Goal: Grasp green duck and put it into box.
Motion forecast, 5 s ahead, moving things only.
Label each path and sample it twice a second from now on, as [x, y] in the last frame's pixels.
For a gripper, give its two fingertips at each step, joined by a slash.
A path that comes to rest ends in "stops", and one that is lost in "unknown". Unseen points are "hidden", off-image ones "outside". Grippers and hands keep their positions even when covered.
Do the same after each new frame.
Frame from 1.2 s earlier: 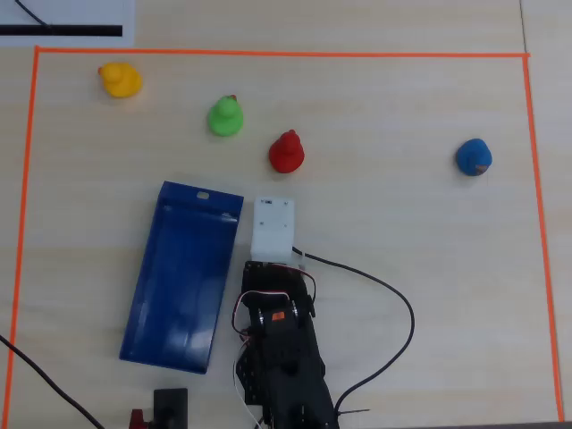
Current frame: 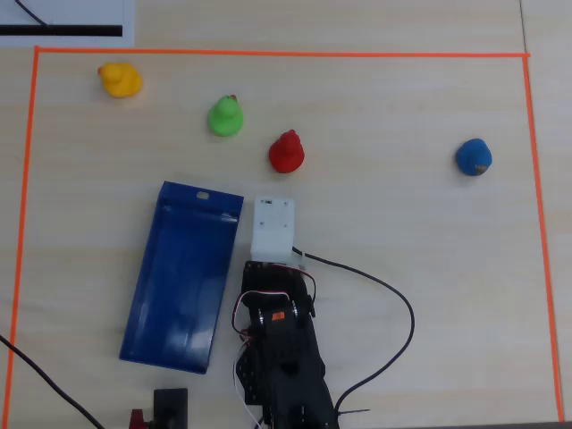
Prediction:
gripper: [268, 266]/[265, 266] [270, 266]/[267, 265] [271, 265]/[269, 265] [271, 265]/[269, 265] [287, 214]/[285, 213] [276, 142]/[251, 131] [247, 123]/[219, 110] [242, 114]/[215, 101] [241, 111]/[235, 106] [192, 222]/[184, 220] [188, 263]/[177, 261]

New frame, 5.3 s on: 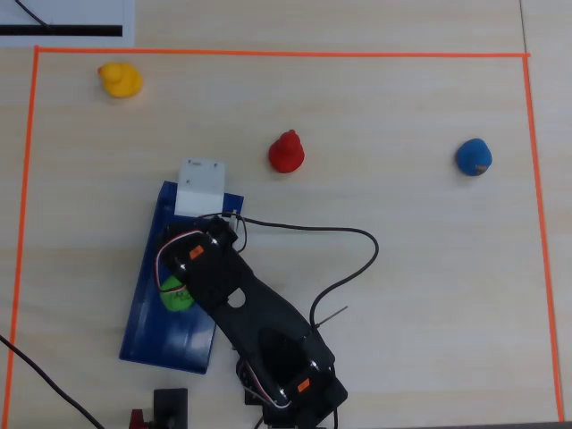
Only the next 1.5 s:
green rubber duck: [178, 293] [175, 273] [183, 275] [189, 277]
gripper: [198, 246]/[167, 242] [269, 170]/[269, 170] [274, 204]/[274, 204] [275, 266]/[275, 266]

